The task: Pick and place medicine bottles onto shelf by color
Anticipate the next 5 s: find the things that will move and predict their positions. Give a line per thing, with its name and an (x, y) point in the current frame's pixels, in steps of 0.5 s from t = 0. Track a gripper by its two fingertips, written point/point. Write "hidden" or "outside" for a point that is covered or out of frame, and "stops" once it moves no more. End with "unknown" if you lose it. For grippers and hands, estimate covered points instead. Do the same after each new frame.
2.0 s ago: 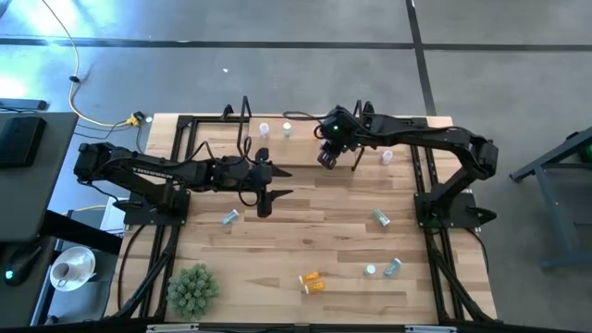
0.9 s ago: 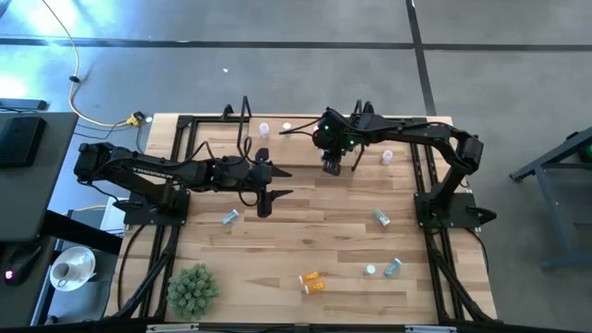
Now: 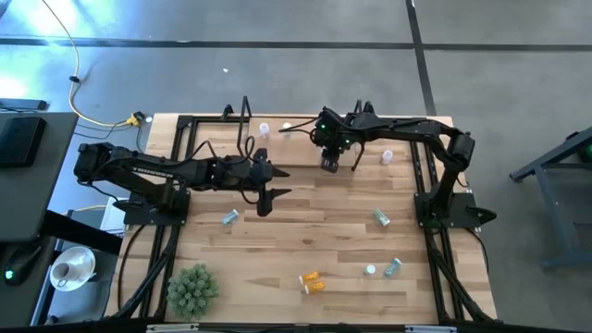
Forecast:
robot's left gripper: (290, 176)/(291, 189) (290, 176)/(291, 189) (289, 176)/(291, 189) (289, 176)/(291, 189) (289, 176)/(290, 190) (288, 177)/(289, 190) (288, 177)/(289, 190) (297, 178)/(298, 192) (314, 168)/(315, 181) (321, 159)/(322, 171) (325, 161)/(326, 173)
robot's right gripper: (323, 157)/(325, 152) (324, 158)/(327, 149) (323, 158)/(326, 149) (322, 159)/(324, 149) (316, 152)/(318, 141) (320, 151)/(321, 140) (336, 172)/(338, 161) (334, 163)/(339, 152) (345, 157)/(353, 147) (353, 161)/(362, 151) (354, 162)/(364, 152)

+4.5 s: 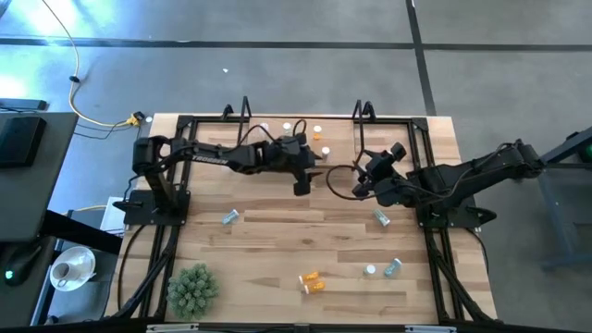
robot's left gripper: (321, 159)/(322, 171) (325, 161)/(326, 173) (323, 160)/(324, 171) (322, 155)/(323, 167) (313, 147)/(315, 160) (286, 149)/(287, 163) (270, 167)/(270, 180) (263, 175)/(261, 188) stops
robot's right gripper: (353, 161)/(362, 151) (354, 162)/(364, 152) (354, 162)/(364, 152) (354, 162)/(364, 152) (351, 158)/(361, 149) (338, 135)/(347, 125) (331, 116)/(340, 106) (321, 144)/(325, 138) (325, 155)/(326, 155) (321, 163)/(321, 163) (319, 162)/(319, 162)

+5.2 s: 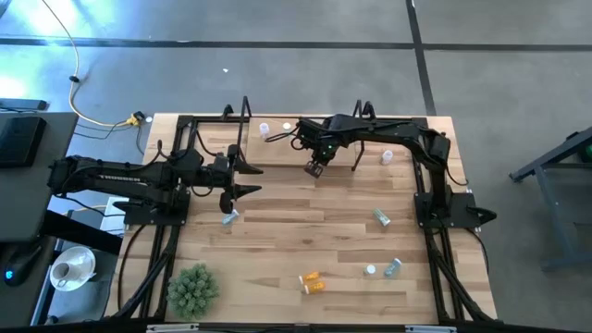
robot's right gripper: (319, 161)/(319, 161) (322, 157)/(322, 157) (324, 155)/(324, 155) (327, 150)/(327, 150) (325, 156)/(325, 156) (326, 155)/(326, 155) (328, 151)/(328, 151) (330, 153)/(330, 153) (333, 148)/(333, 148) (334, 146)/(334, 146) (336, 143)/(336, 143)

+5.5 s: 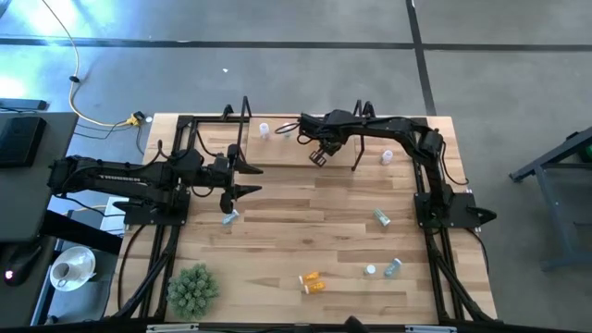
robot's left gripper: (263, 173)/(262, 187) (263, 173)/(262, 187) (263, 173)/(262, 187) (263, 173)/(262, 187) (263, 173)/(262, 187) (263, 173)/(262, 187) (263, 173)/(262, 187) (263, 174)/(262, 188) (263, 174)/(262, 187) (262, 178)/(262, 190) (240, 160)/(245, 171)
robot's right gripper: (331, 148)/(331, 148) (332, 143)/(332, 143) (333, 142)/(333, 142) (333, 143)/(333, 143) (336, 141)/(336, 141) (335, 142)/(335, 142) (336, 135)/(336, 135) (348, 149)/(348, 149) (351, 177)/(351, 177) (333, 181)/(333, 181) (334, 183)/(334, 183)

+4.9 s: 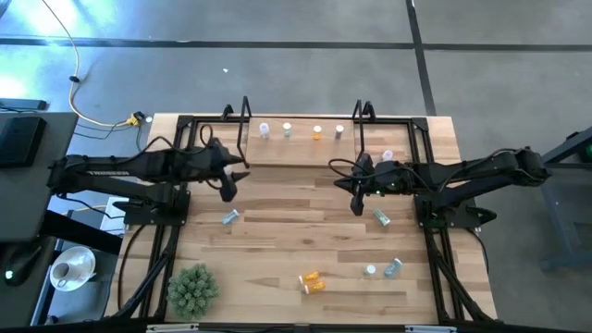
robot's left gripper: (245, 161)/(249, 173) (215, 164)/(224, 171) (217, 167)/(227, 173) (219, 165)/(229, 169) (220, 164)/(231, 168) (222, 163)/(232, 167) (223, 164)/(230, 167) (222, 159)/(228, 163) (221, 140)/(228, 144) (223, 119)/(230, 123) (241, 117)/(248, 121)

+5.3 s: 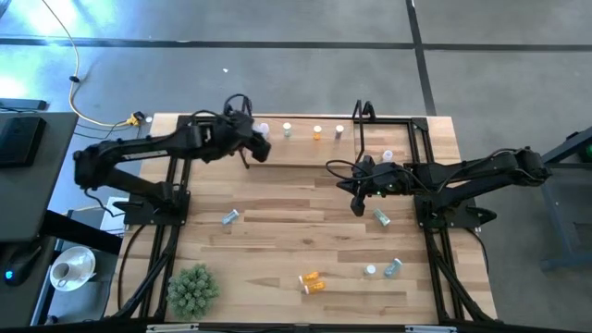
white medicine bottle: (257, 131) hidden hidden hidden hidden hidden (280, 154) stops
robot's left gripper: (254, 129)/(261, 134) (269, 139)/(275, 144) (275, 147)/(281, 152) (276, 149)/(282, 154) (276, 147)/(282, 152) (276, 148)/(283, 153) (278, 145)/(288, 152) (283, 133)/(291, 142) (272, 147)/(279, 158) (256, 158)/(262, 168) (250, 159)/(257, 169)
robot's right gripper: (337, 185)/(337, 185) (337, 185)/(337, 185) (337, 185)/(337, 185) (337, 185)/(337, 185) (337, 185)/(337, 185) (337, 185)/(337, 185) (337, 185)/(337, 185) (337, 185)/(337, 185) (335, 184)/(335, 184) (320, 176)/(320, 176) (300, 154)/(300, 154)

